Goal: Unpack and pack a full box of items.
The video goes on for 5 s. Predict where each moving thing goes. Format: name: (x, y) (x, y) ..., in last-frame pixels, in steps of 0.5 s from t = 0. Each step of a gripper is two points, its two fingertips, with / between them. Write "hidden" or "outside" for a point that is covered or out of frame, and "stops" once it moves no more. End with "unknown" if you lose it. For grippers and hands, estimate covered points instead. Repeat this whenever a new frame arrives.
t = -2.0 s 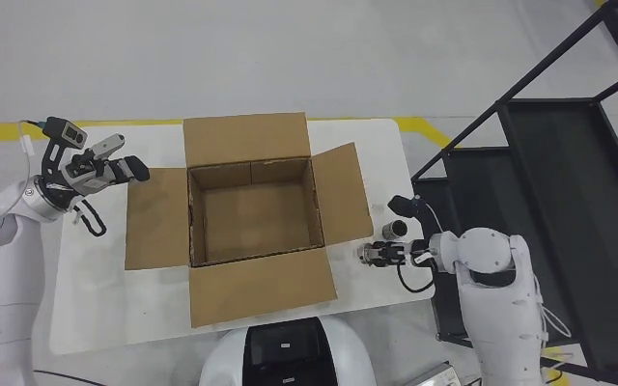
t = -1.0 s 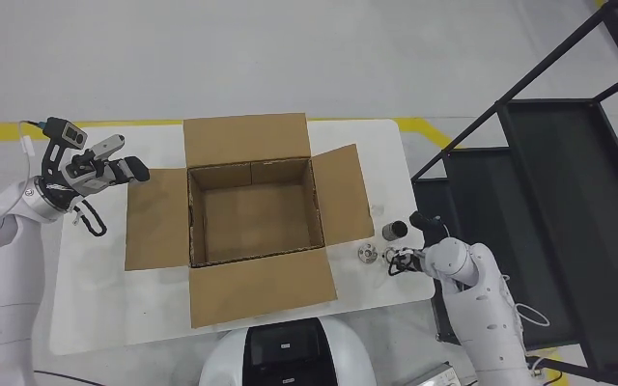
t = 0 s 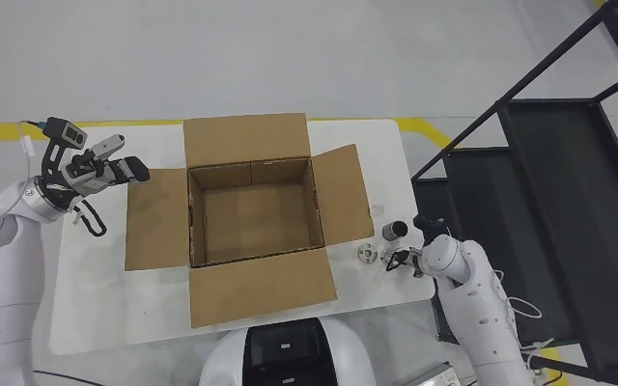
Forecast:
silver metal ring: (388, 257) (389, 258) (389, 258) (389, 258) (389, 258) (389, 256) (391, 255) (392, 251) (389, 227) (329, 228) (276, 212)
robot's right gripper: (384, 251)/(419, 269) (389, 258)/(424, 275) (391, 263)/(419, 274) (386, 260)/(409, 271) (389, 259)/(401, 266) (389, 255)/(398, 261) (393, 256)/(393, 256) (395, 258)/(396, 258) (391, 225)/(392, 226) (334, 227)/(335, 227) (283, 212)/(284, 212)

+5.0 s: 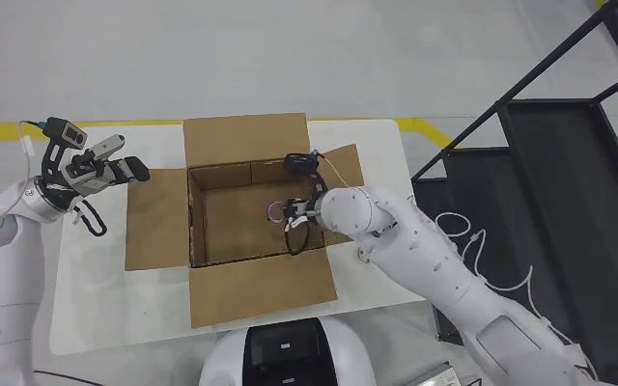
robot's right gripper: (283, 212)/(284, 212) (277, 213)/(277, 213) (278, 221)/(279, 221) (257, 223)/(291, 214) (264, 216)/(317, 207) (353, 215)/(395, 226) (378, 232)/(418, 253) (358, 245)/(401, 263) (346, 245)/(386, 263) (350, 248)/(378, 261) (360, 247)/(379, 257)

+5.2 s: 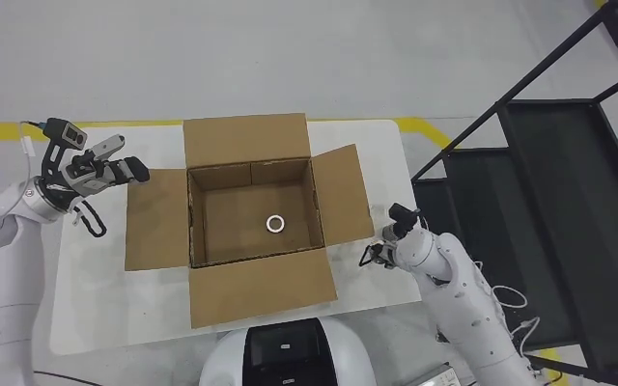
metal flange with holes: (378, 253) (392, 234) (347, 223) (288, 216) hidden hidden hidden hidden hidden (252, 224) (252, 224)
robot's right gripper: (366, 247)/(385, 257) (391, 231)/(408, 240) (336, 221)/(357, 219) (263, 220)/(288, 213) (243, 220)/(267, 214) (241, 224)/(264, 217) (243, 228)/(265, 221) (239, 229)/(266, 221) (209, 222)/(261, 208) (225, 222)/(282, 209) (301, 215)/(345, 208)

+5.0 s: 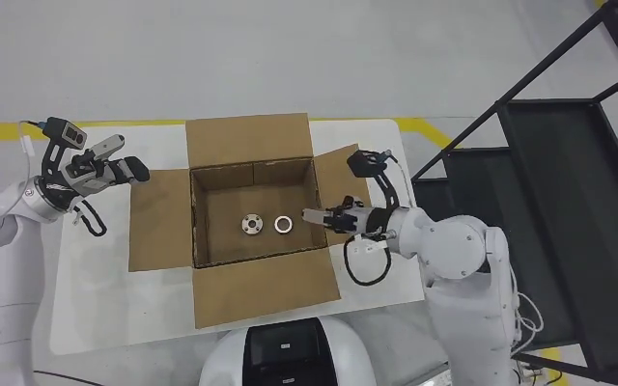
hollow metal cylinder: hidden (395, 231) (395, 231) (395, 231) (393, 231) (390, 219) (382, 190) (307, 201) (276, 206) hidden hidden
robot's right gripper: (301, 215)/(345, 208) (389, 188)/(418, 208) (386, 200)/(423, 230) (378, 215)/(416, 244) (379, 219)/(406, 239) (385, 217)/(402, 230) (390, 179)/(407, 192) (288, 208)/(313, 205) (260, 208)/(285, 206) (263, 207)/(286, 206) (256, 205)/(289, 205)

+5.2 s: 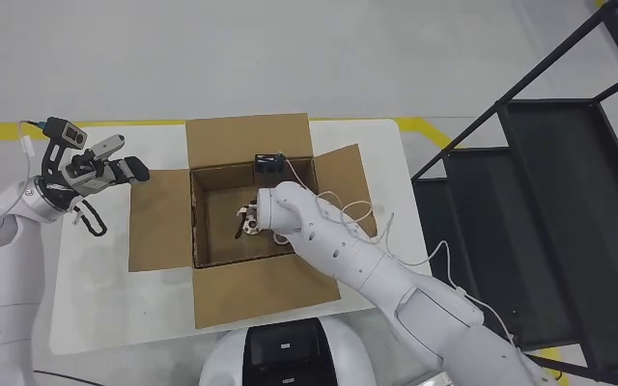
robot's left gripper: (150, 165)/(118, 138) (150, 165)/(118, 138) (119, 172)/(78, 140) (129, 191)/(115, 155) (156, 180)/(145, 145) (184, 176)/(176, 146) (200, 175)/(209, 150) (211, 183)/(231, 166) (214, 176)/(225, 158) (174, 157)/(165, 131) (160, 165)/(147, 138)
robot's right gripper: (246, 203)/(294, 203) (234, 213)/(290, 210) (290, 198)/(330, 200) (358, 152)/(387, 178) (335, 176)/(367, 196) (312, 200)/(342, 209) (284, 211)/(324, 209) (257, 228)/(300, 221) (257, 229)/(302, 224) (268, 229)/(310, 225) (317, 244)/(356, 251)

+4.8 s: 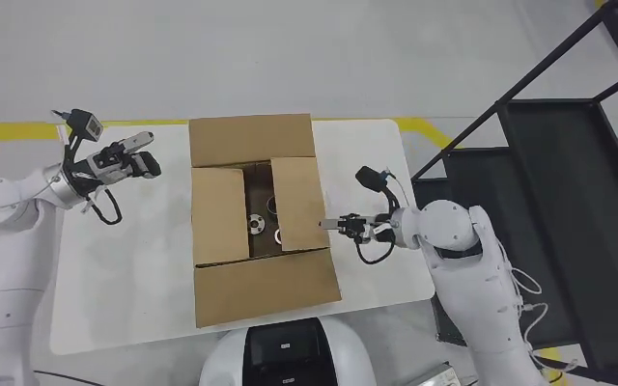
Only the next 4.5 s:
cardboard box: (260, 217) (260, 217) (259, 217) (259, 217) (256, 204) (255, 198) (255, 196) (263, 196) stops
robot's left gripper: (161, 161)/(148, 134) (157, 166)/(144, 139) (155, 166)/(140, 138) (153, 165)/(137, 138) (154, 166)/(139, 139) (161, 168)/(148, 142) (191, 205)/(194, 196) (207, 218)/(213, 219) (212, 224)/(214, 229) (212, 226)/(224, 231)
robot's right gripper: (318, 223)/(355, 232) (314, 268)/(348, 271) (320, 279)/(342, 275) (312, 281)/(339, 283) (326, 276)/(327, 281) (311, 242)/(314, 249) (279, 224)/(301, 230) (276, 219)/(300, 225) (271, 215)/(297, 222) (299, 163)/(316, 180)

